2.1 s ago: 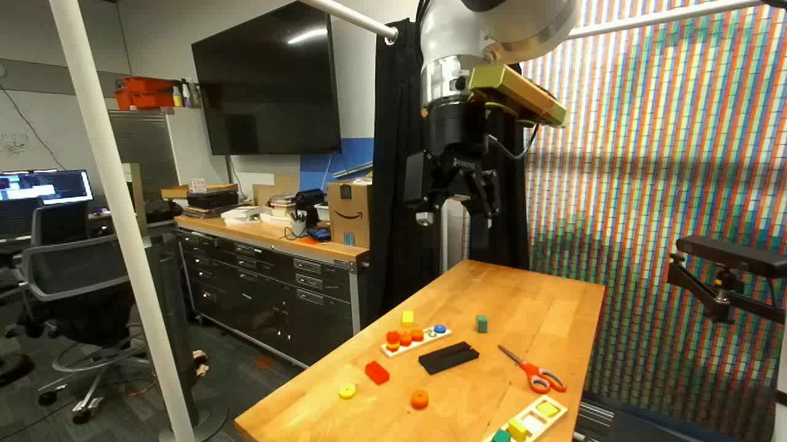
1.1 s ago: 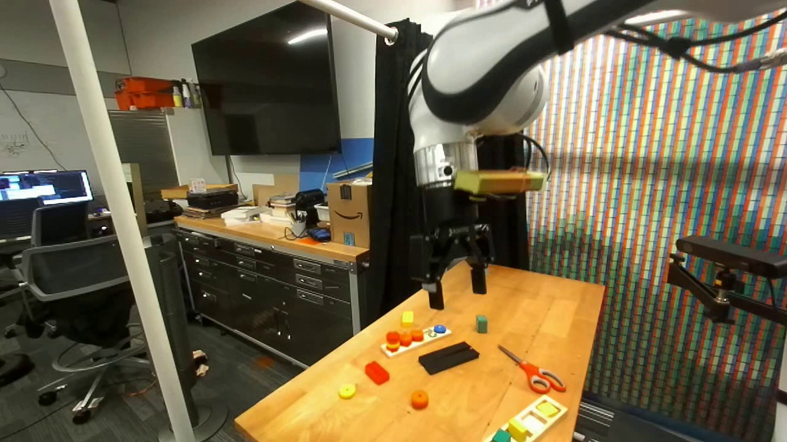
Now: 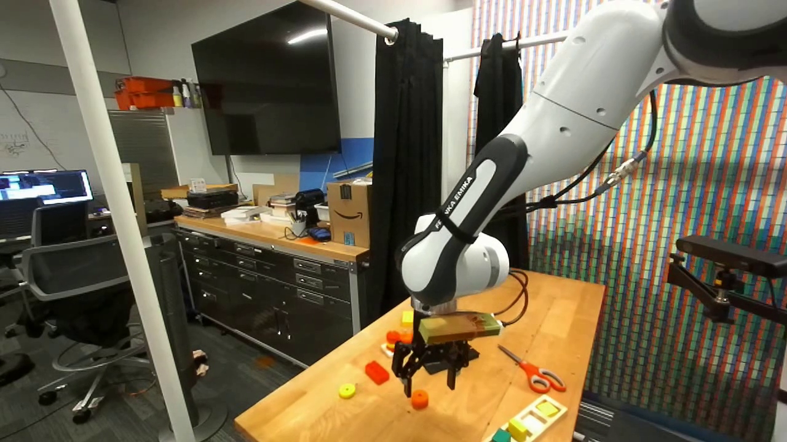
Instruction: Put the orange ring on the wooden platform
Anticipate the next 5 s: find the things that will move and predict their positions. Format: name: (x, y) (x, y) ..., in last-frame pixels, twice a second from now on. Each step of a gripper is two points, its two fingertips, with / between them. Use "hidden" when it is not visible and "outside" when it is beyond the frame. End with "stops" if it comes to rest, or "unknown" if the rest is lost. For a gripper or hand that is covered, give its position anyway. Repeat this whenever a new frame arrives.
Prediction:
orange ring: (419, 399) (419, 399) (419, 399) (419, 399) (419, 399) (419, 399) (419, 399) (420, 399) (420, 388) (419, 352) (418, 315)
gripper: (449, 386)/(410, 394) (447, 389)/(409, 395) (445, 389)/(407, 394) (444, 392)/(408, 396) (445, 393)/(408, 397) (442, 391)/(405, 395) (438, 390)/(401, 393) (429, 396)/(410, 398) (429, 395)/(412, 396) (428, 356)/(413, 357) (426, 309)/(412, 308)

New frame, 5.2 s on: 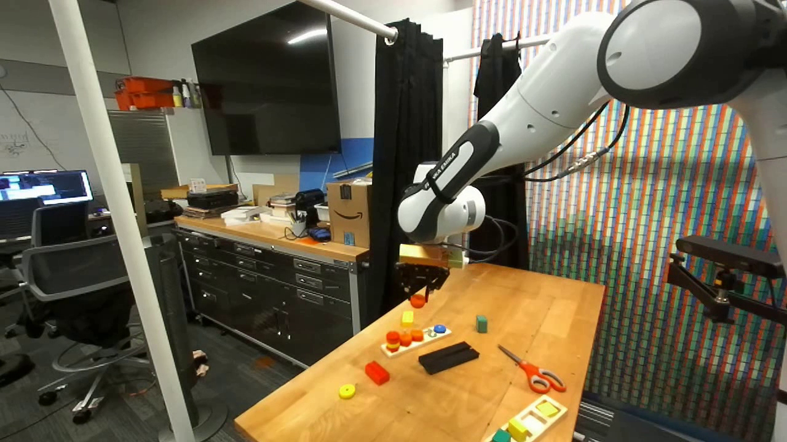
orange ring: (418, 301) (422, 305) (426, 310) (427, 316) (428, 322) stops
gripper: (425, 300)/(411, 299) (431, 298)/(418, 297) (433, 310)/(421, 309) (435, 319)/(422, 318) (437, 323)/(424, 322) stops

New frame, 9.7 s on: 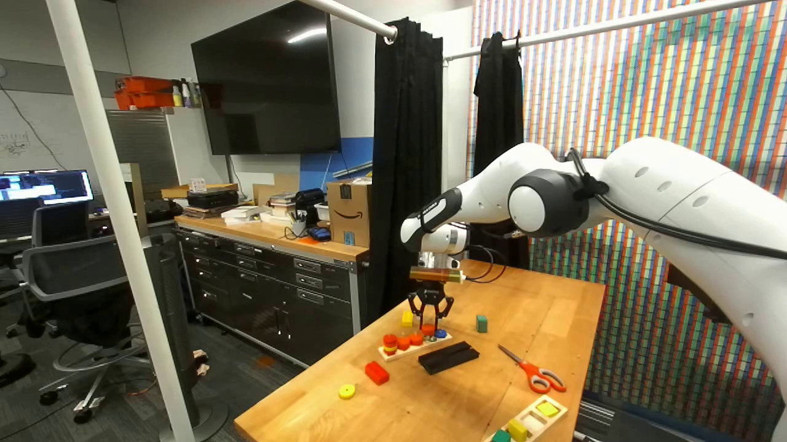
gripper: (436, 330)/(424, 329) (437, 330)/(424, 329) (439, 329)/(427, 328) (439, 329)/(426, 328) (435, 331)/(422, 330) (434, 336)/(421, 335) (434, 336)/(421, 335) (438, 337)/(415, 335) (442, 337)/(413, 335) (441, 331)/(410, 330) (451, 309)/(417, 315)

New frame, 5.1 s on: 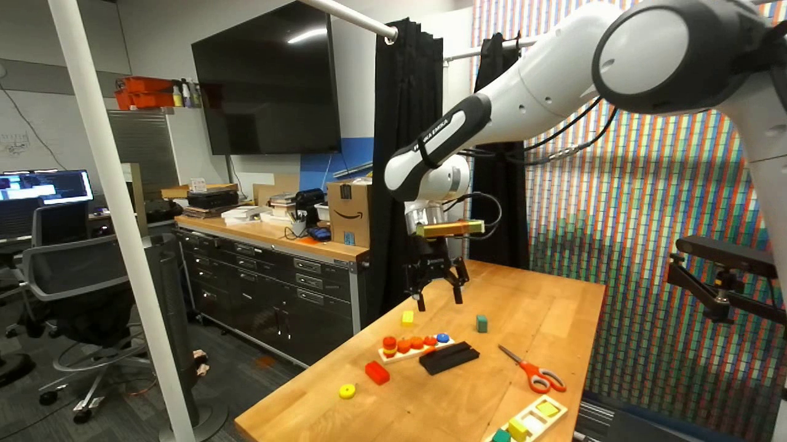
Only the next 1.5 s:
gripper: (459, 303)/(426, 311) (495, 274)/(468, 290) (522, 254)/(507, 274) (546, 267)/(534, 287)

